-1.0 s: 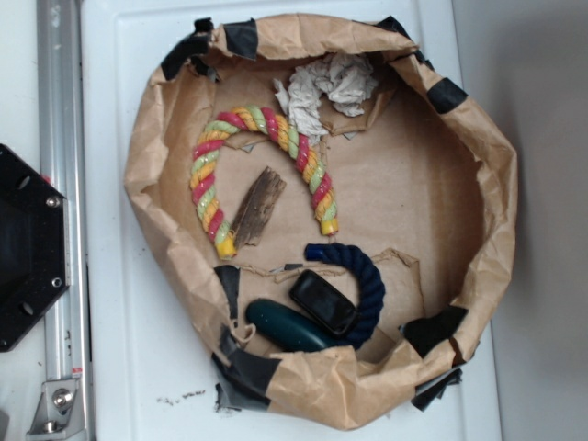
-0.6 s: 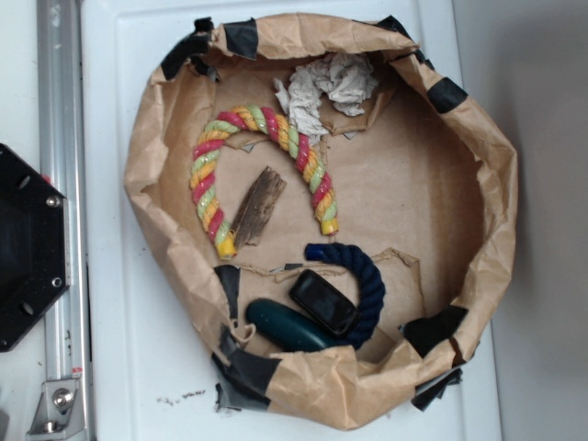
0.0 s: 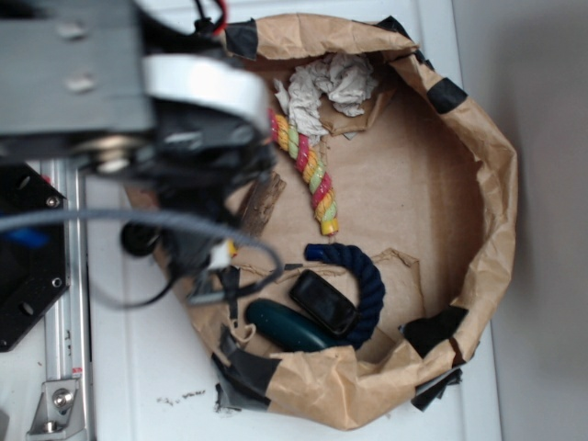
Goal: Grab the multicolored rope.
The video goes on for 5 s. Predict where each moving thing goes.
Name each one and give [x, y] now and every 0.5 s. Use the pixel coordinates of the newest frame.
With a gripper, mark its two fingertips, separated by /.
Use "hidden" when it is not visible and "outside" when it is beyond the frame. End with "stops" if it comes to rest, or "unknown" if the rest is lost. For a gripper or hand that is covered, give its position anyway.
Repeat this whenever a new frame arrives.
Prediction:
black robot gripper: [204, 262]/[217, 170] [250, 217]/[263, 126] [277, 195]/[283, 107] [267, 204]/[280, 113] [257, 209]/[276, 124] [259, 188]/[269, 136] [263, 179]/[270, 147] [260, 191]/[267, 156] [273, 198]/[278, 161] [248, 203]/[261, 149] [230, 191]/[266, 110]

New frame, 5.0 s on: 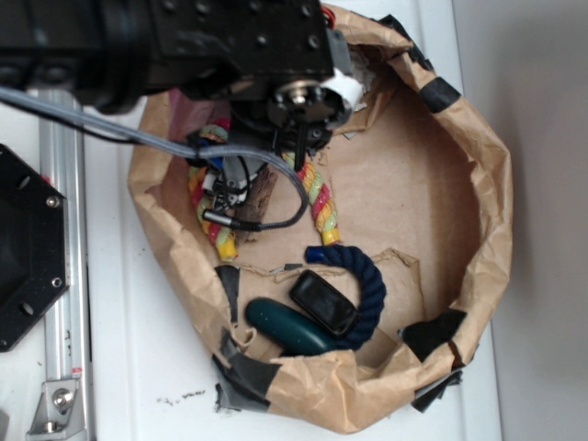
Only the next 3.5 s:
brown wood piece: [253, 205] [253, 205] [253, 203] [255, 204] [260, 210] [263, 213] [266, 212] [270, 216]
black robot gripper: [230, 191]/[266, 110] [227, 192]/[269, 111] [238, 186]/[275, 107] [242, 181]/[274, 102] [254, 187]/[274, 101] [257, 184]/[275, 105] [266, 160]/[278, 118] [268, 152]/[277, 122]

